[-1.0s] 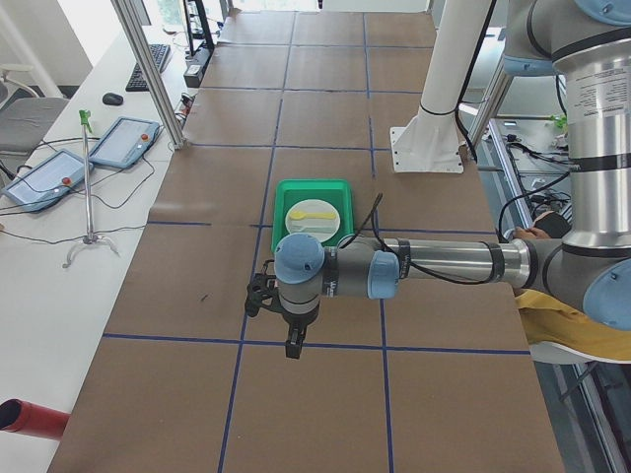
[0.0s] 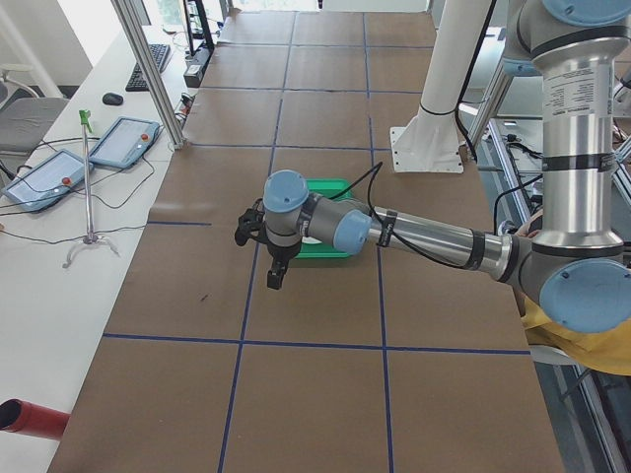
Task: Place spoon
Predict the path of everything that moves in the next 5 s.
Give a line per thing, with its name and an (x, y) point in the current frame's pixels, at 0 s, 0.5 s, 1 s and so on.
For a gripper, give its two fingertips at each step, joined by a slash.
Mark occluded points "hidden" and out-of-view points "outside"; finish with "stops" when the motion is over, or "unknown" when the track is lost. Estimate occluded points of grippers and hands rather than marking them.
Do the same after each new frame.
yellow spoon: hidden (311, 215) (311, 215) (311, 215) (311, 215) (311, 215) (311, 215) (310, 213) (309, 207) (310, 202) (312, 199)
robot gripper: (273, 289)/(274, 286) (285, 240)/(285, 237) (301, 219)/(301, 216) (309, 222)/(309, 218) (309, 222)/(309, 217) (309, 222)/(309, 216) (310, 220)/(310, 216) (309, 217)/(309, 214) (309, 210)/(309, 207) (310, 205)/(310, 202) (312, 201)/(312, 198)

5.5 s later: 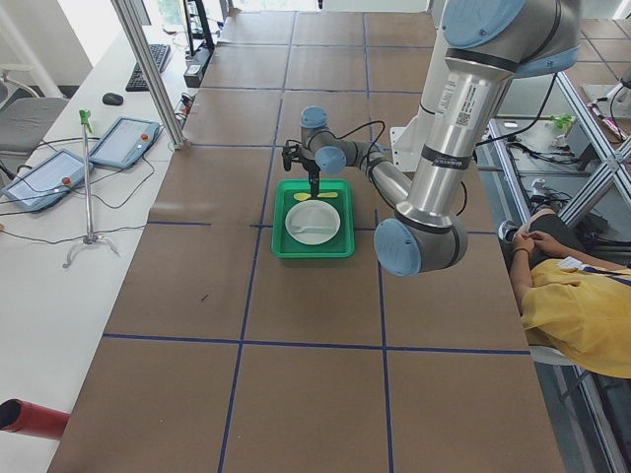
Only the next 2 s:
robot gripper: (314, 198)/(314, 195) (302, 249)/(303, 246) (290, 300)/(291, 297) (282, 342)/(283, 340) (290, 350)/(291, 347)

